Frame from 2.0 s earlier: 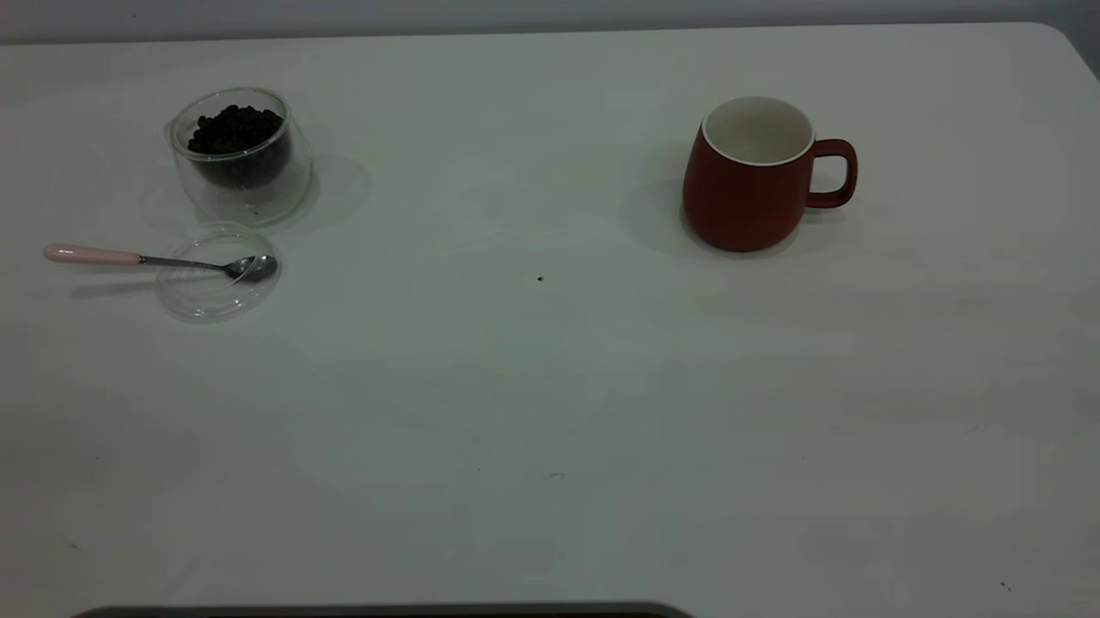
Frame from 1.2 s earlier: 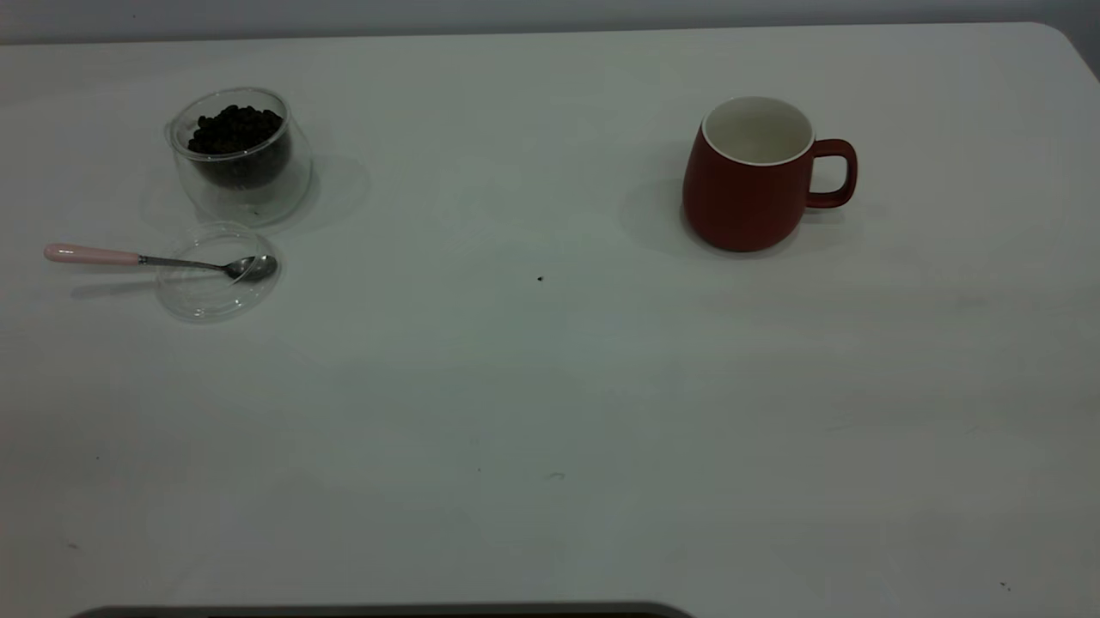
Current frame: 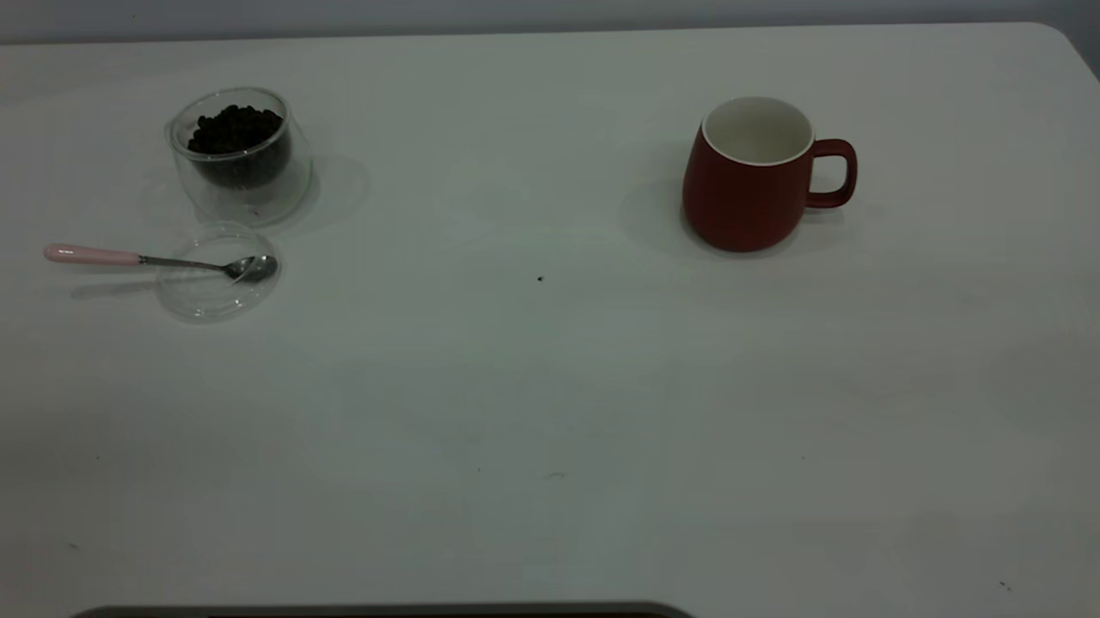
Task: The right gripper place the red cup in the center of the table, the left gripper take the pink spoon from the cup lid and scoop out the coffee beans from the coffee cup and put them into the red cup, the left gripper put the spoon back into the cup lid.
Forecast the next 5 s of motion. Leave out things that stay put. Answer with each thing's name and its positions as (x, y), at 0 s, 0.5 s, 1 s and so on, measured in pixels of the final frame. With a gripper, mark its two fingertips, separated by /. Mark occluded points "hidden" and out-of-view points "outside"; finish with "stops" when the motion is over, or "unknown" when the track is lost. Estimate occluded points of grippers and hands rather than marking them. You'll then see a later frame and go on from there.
red cup: (758, 173) (758, 173) (758, 173) (758, 173) (748, 171) (664, 173) (552, 177) (542, 177) stops
robot's right gripper: outside outside (999, 61)/(1050, 26) (878, 161)/(888, 116) (841, 181)/(843, 136) (738, 182)/(744, 136) (588, 180)/(592, 130) (645, 126)/(653, 79) outside outside outside

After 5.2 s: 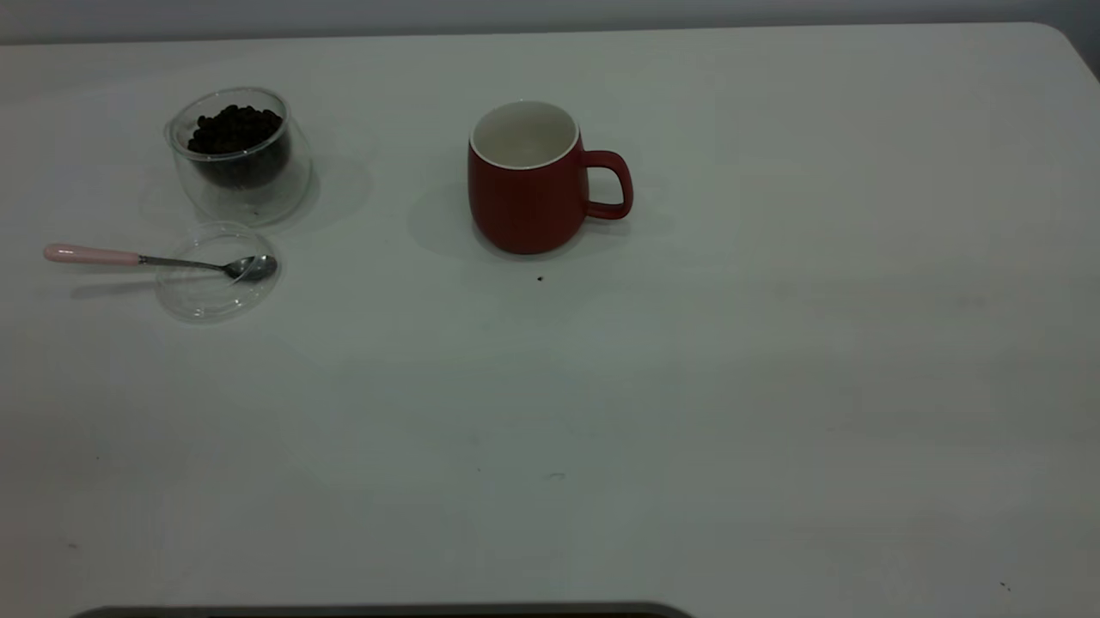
robot's left gripper: outside outside outside outside outside outside outside outside outside outside (21, 267)/(47, 233)

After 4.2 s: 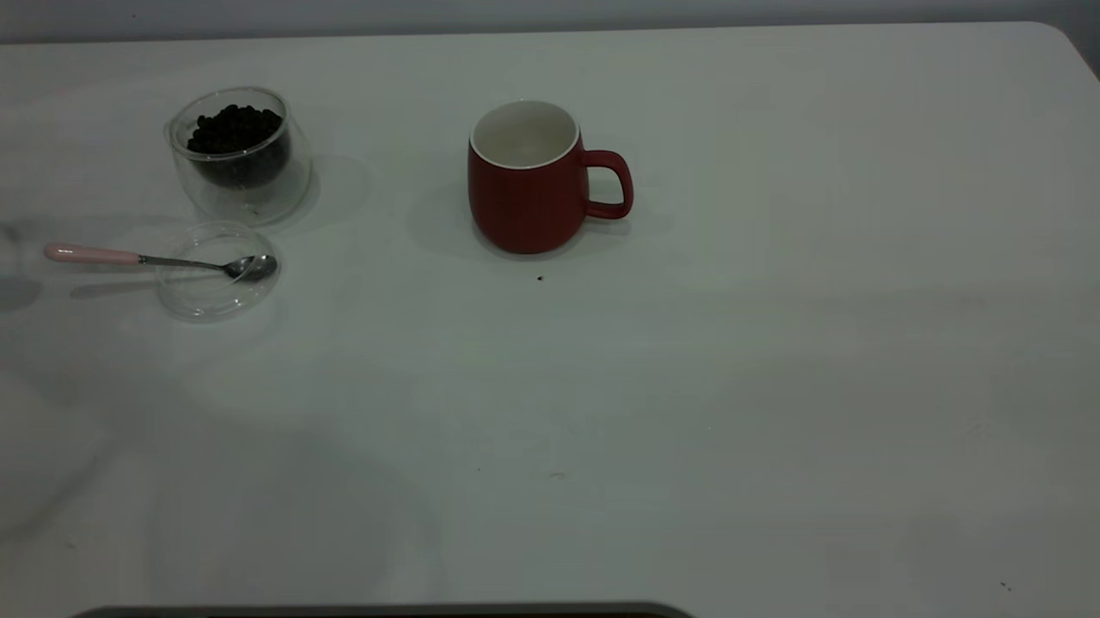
pink-handled spoon: (162, 261) (162, 261) (162, 261) (162, 261) (151, 242) (140, 222) (138, 189) (143, 147) (148, 105) (144, 115) (139, 125)
robot's left gripper: outside outside/(21, 217) (32, 264)/(57, 230) (102, 275)/(127, 245) (104, 273)/(124, 248) (103, 236)/(106, 229) (47, 169)/(49, 162) (31, 48)/(34, 41) (93, 97)/(98, 92) (104, 119)/(109, 113) (91, 121)/(95, 114)

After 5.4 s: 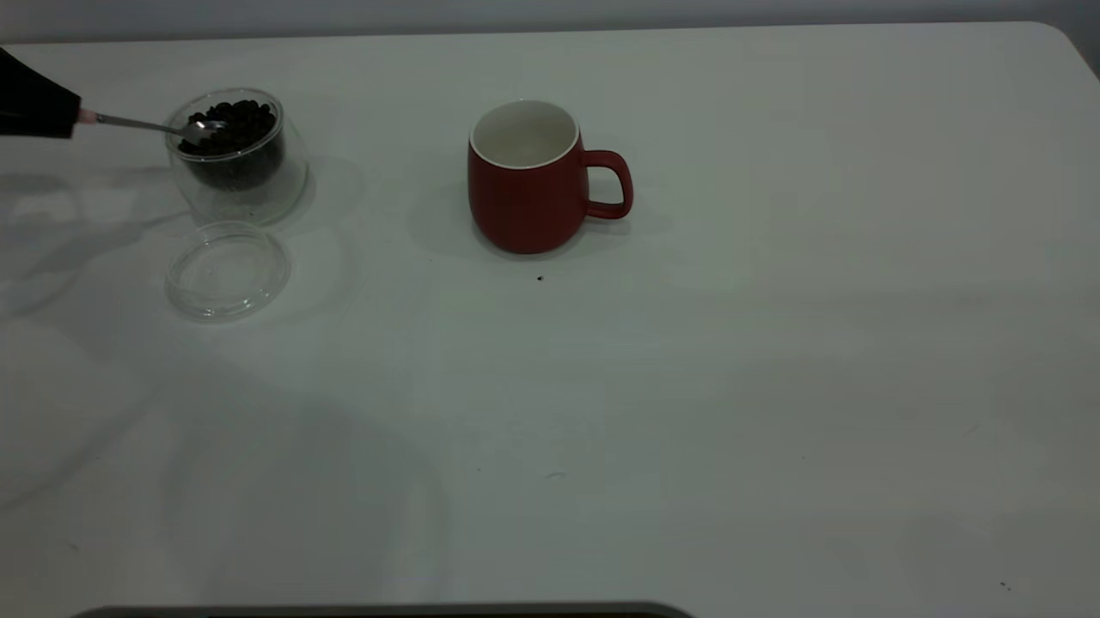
pink-handled spoon: (117, 120) (131, 117) (118, 115) (101, 114) (101, 113) (103, 107) (163, 96) (277, 78) (365, 77) (420, 90) (437, 96)
spoonful of coffee beans: (222, 129) (231, 125) (220, 120) (206, 117) (206, 117) (208, 109) (265, 99) (376, 85) (464, 87) (516, 104) (531, 118)
robot's left gripper: (61, 120)/(64, 111) (87, 123)/(90, 114) (78, 118)/(79, 109) (47, 120)/(49, 110) (48, 119)/(49, 109) (48, 111)/(49, 99) (110, 98)/(112, 86) (228, 84)/(229, 72) (322, 75)/(324, 64) (402, 91)/(405, 81) (400, 92)/(404, 86)

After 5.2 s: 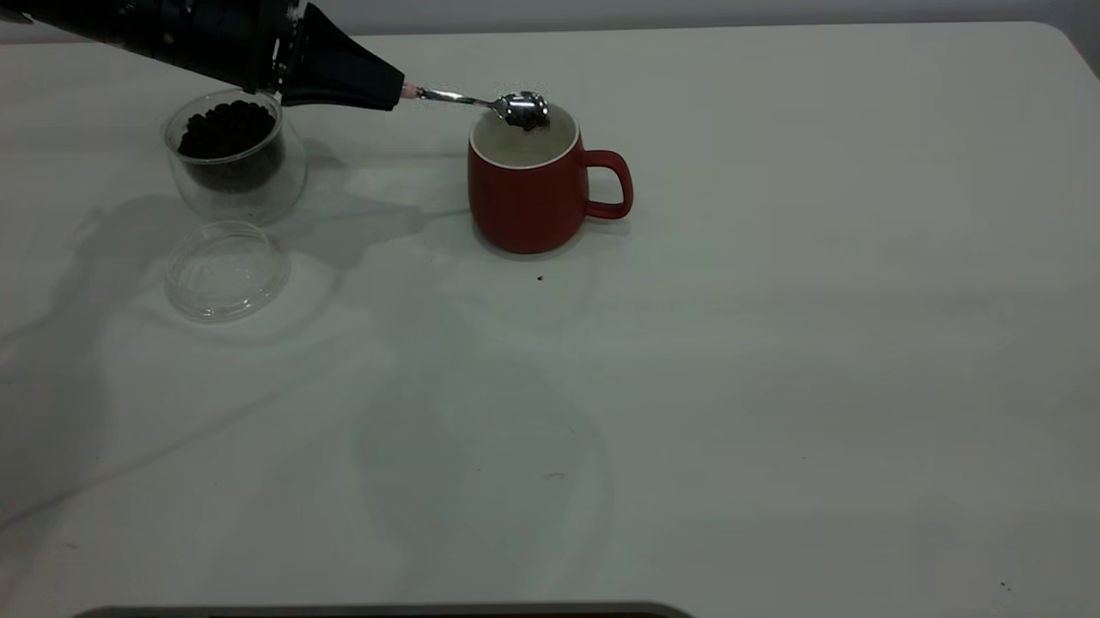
pink-handled spoon: (437, 96) (437, 94) hidden (80, 69) (115, 176) (147, 241) (165, 251) (168, 257) (170, 268) stops
robot's left gripper: (400, 91)/(403, 88) (386, 55)/(387, 54) outside outside (51, 201)/(55, 194) (85, 239)/(89, 232) (104, 249)/(108, 241) (98, 261)/(113, 232) (69, 284)/(91, 254) (4, 142)/(29, 109) outside

